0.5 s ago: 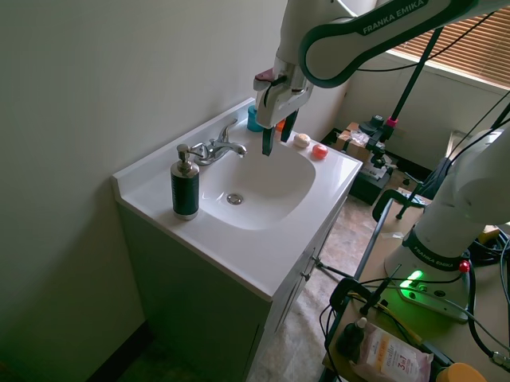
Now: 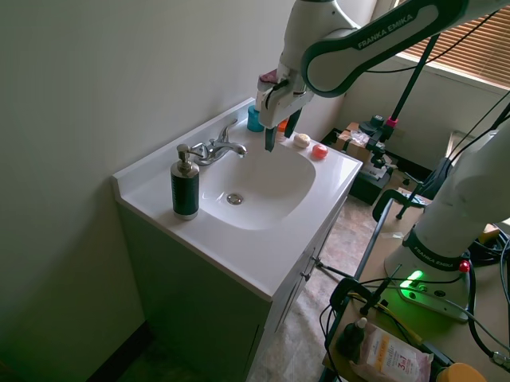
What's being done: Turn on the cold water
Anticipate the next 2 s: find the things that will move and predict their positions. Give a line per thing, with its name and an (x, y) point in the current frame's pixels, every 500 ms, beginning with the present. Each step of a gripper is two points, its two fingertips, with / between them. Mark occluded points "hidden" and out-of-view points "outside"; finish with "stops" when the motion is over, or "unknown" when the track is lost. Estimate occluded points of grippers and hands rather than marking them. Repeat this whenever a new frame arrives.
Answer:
robot gripper: (269, 150)/(286, 137) (241, 125)/(261, 114) (225, 117)/(246, 107) (234, 132)/(256, 122) (246, 143)/(269, 134)

